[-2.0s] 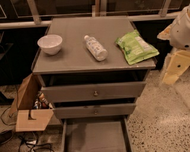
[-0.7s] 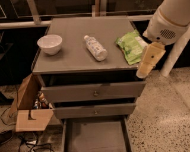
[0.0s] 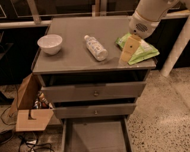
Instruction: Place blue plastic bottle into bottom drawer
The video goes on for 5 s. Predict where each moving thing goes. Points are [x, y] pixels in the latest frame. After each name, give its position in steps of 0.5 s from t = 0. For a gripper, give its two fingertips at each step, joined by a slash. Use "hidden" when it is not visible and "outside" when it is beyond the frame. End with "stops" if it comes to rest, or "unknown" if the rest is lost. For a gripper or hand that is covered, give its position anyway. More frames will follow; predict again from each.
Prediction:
robot gripper with yellow fingers: [122, 64]/[131, 36] [117, 61]/[128, 35] [102, 56]/[122, 34] [99, 52]/[122, 32] [91, 45]/[116, 28] [86, 39]/[111, 27] [83, 37]/[107, 26] [80, 39]/[106, 30] [79, 42]/[105, 34] [79, 45]/[104, 37] [78, 47]/[102, 39]

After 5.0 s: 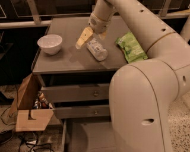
clear plastic bottle with blue label: [96, 48] [96, 48] [96, 48] [96, 48] [95, 49] [94, 48] [96, 47] [105, 43] [115, 45] [115, 47] [115, 50]
robot gripper with yellow fingers: [78, 47]/[102, 39] [79, 48]/[103, 39] [80, 50]/[104, 40] [81, 51]/[103, 42] [85, 51]/[100, 44] [88, 50]/[99, 44] [90, 48]/[101, 42] [100, 46]/[110, 40] [110, 48]/[120, 41] [109, 50]/[119, 43] [110, 54]/[120, 47]

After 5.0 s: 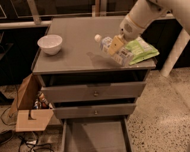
clear plastic bottle with blue label: [115, 50] [116, 65] [115, 77] [114, 88] [112, 98] [112, 102] [111, 115] [110, 118] [106, 128] [104, 131] [102, 135]
robot gripper with yellow fingers: [110, 54]/[120, 47] [111, 69]/[121, 61] [110, 81]/[120, 73] [109, 91]/[118, 84] [107, 102]/[117, 94] [106, 106]/[116, 98] [107, 118]/[116, 111] [105, 121]/[115, 114] [100, 131]/[110, 125] [98, 134]/[109, 128] [96, 137]/[107, 132]

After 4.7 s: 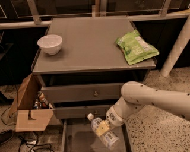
clear plastic bottle with blue label: [104, 132] [101, 136] [101, 138] [98, 141] [97, 144] [97, 147] stops
robot gripper with yellow fingers: [98, 135]/[108, 129] [95, 139]/[106, 134] [94, 141]/[105, 136] [92, 144]/[103, 139] [91, 147]/[102, 143] [91, 149]/[102, 146] [91, 148]/[102, 146] [92, 147]/[103, 145] stops

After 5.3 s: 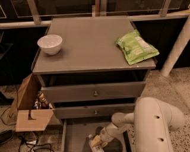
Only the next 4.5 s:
clear plastic bottle with blue label: [97, 147] [97, 144] [98, 142] [97, 142] [96, 142] [96, 142] stops
robot gripper with yellow fingers: [91, 146]/[102, 146] [92, 143]/[102, 145] [94, 140]/[103, 143] [94, 140]/[102, 143] [93, 140]/[102, 143] [93, 140]/[101, 144] [94, 141]/[101, 145] [94, 141]/[101, 145] [93, 140]/[101, 145] [92, 139]/[101, 145]

